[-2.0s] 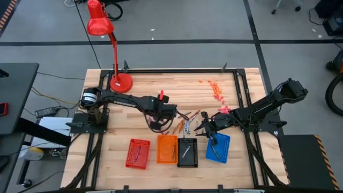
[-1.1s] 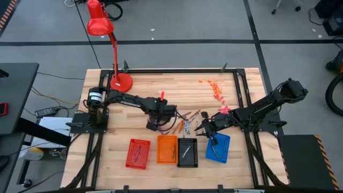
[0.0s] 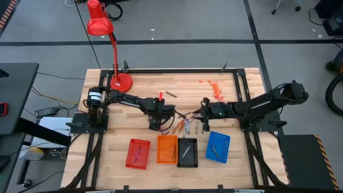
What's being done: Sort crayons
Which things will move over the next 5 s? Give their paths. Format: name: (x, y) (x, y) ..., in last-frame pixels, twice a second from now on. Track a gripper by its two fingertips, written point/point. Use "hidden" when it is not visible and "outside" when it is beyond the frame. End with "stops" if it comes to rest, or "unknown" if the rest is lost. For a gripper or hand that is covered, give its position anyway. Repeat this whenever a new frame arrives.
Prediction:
pink crayon: (171, 94) (175, 87) (178, 82) (181, 78) (183, 75) stops
robot's left gripper: (160, 113)/(159, 118) (160, 116)/(160, 118) (160, 118)/(160, 118) (160, 117)/(160, 120) (164, 115)/(163, 119) (165, 116)/(165, 120) (164, 118)/(163, 120) (163, 119)/(163, 119) (164, 118)/(164, 119) (162, 117)/(162, 117) (163, 122)/(163, 123)

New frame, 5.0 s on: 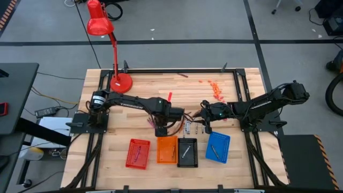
robot's left gripper: (163, 122)/(163, 123) (154, 136)/(154, 137) (147, 150)/(147, 151) (143, 156)/(143, 157) (138, 154)/(138, 154) (138, 152)/(139, 153) (137, 152)/(140, 153) (137, 147)/(140, 149) (144, 133)/(147, 135) (154, 126)/(155, 129) (151, 124)/(150, 127)

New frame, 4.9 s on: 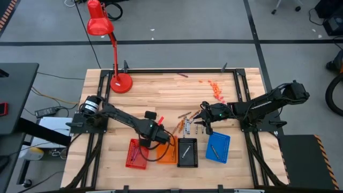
pink crayon: hidden hidden hidden (156, 125) (156, 125) hidden hidden hidden (174, 112) stops
pink crayon: hidden hidden (161, 128) (161, 128) (161, 128) (162, 128) (164, 128) (167, 128) (170, 128) stops
robot's left gripper: (150, 125)/(149, 128) (154, 121)/(153, 124) (152, 119)/(151, 122) (153, 118)/(152, 121) (153, 117)/(151, 120) (153, 118)/(152, 121) (152, 120)/(152, 121) (153, 122)/(153, 123) (152, 122)/(152, 123) (145, 131)/(145, 132) (138, 146)/(139, 148)

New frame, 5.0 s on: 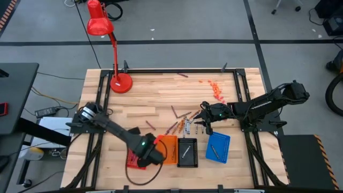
robot's left gripper: (138, 146)/(139, 148) (132, 153)/(133, 154) (133, 157)/(134, 157) (134, 155)/(137, 157) (136, 145)/(139, 148) (141, 133)/(142, 137) (147, 125)/(146, 129) (153, 120)/(152, 123) (154, 120)/(153, 124) (153, 122)/(151, 125) (149, 125)/(148, 127)

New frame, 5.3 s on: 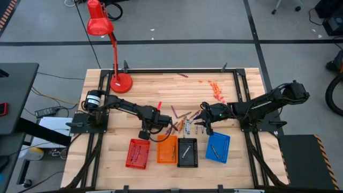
robot's left gripper: (148, 127)/(148, 127) (149, 127)/(149, 128) (148, 134)/(149, 134) (141, 150)/(141, 150) (139, 154)/(141, 156) (148, 140)/(151, 144) (160, 118)/(162, 122) (172, 107)/(171, 111) (177, 110)/(176, 114) (175, 110)/(173, 114) (172, 113)/(171, 117)

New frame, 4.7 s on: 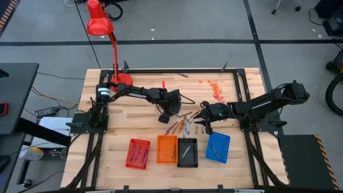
pink crayon: hidden (174, 113) hidden hidden hidden hidden hidden hidden (141, 157) stops
robot's left gripper: (173, 112)/(172, 116) (171, 114)/(171, 116) (171, 115)/(171, 115) (169, 117)/(169, 117) (154, 133)/(154, 134) (142, 148)/(142, 149) (137, 150)/(138, 151) (139, 149)/(142, 152) (152, 131)/(154, 134) (155, 114)/(156, 118) (159, 110)/(159, 114)
robot's right gripper: (194, 122)/(193, 119) (194, 122)/(193, 119) (194, 122)/(193, 119) (194, 123)/(193, 119) (195, 127)/(194, 123) (194, 129)/(194, 125) (194, 129)/(193, 125) (194, 129)/(193, 125) (195, 127)/(195, 123) (198, 123)/(199, 119) (199, 122)/(201, 119)

